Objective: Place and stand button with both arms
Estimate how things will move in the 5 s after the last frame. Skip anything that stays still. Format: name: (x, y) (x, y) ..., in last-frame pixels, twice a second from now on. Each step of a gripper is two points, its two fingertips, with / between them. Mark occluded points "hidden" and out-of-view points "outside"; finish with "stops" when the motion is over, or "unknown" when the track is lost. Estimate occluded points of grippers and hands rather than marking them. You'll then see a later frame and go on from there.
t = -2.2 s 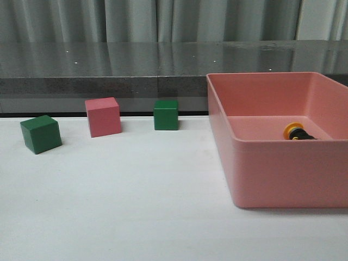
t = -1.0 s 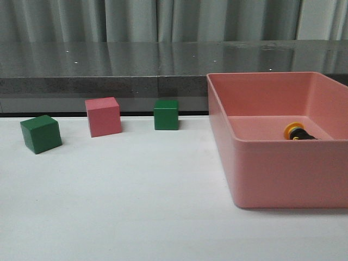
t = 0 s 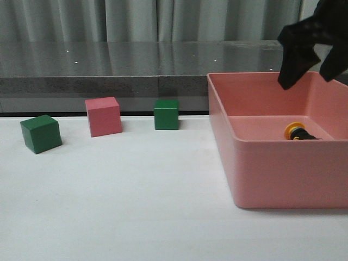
yellow-capped push button: (305, 139) (305, 139) (303, 140) (262, 76) (206, 78) (149, 133) (115, 166) stops
robot's right gripper: (288, 83)/(321, 79) (286, 135)/(317, 129) (295, 152)/(314, 149) (281, 94)/(301, 90) (154, 82)/(161, 70) (121, 159)/(124, 144) (116, 161)/(122, 139) (181, 38)/(181, 38) outside outside outside

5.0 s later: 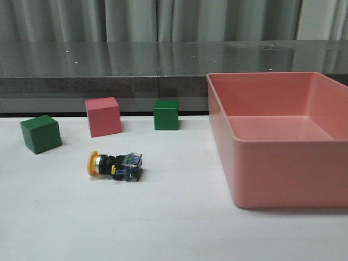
yellow-capped push button: (115, 166) (115, 166) (115, 166) (115, 166) (115, 166) (115, 166) (115, 166) (115, 166) (116, 163) (117, 158) (78, 98)
robot's left gripper: outside outside outside/(5, 15) (73, 47)/(87, 64) (87, 77)/(82, 97) (104, 79)/(96, 105) (110, 115)/(102, 137) (104, 141)/(95, 162) (113, 154)/(108, 173) (114, 154)/(110, 164) (74, 85)/(65, 98)

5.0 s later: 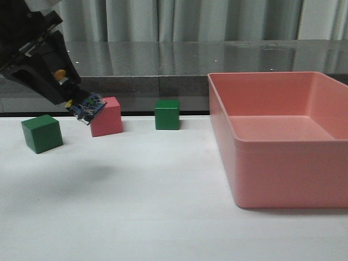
yellow-capped push button: (78, 98) (96, 123) (95, 149) stops
robot's left gripper: (74, 85)/(65, 98) (98, 102)/(88, 115) (100, 128)/(90, 141) (101, 127)/(90, 142) (100, 113)/(80, 137) (7, 57)/(7, 58) outside outside stops

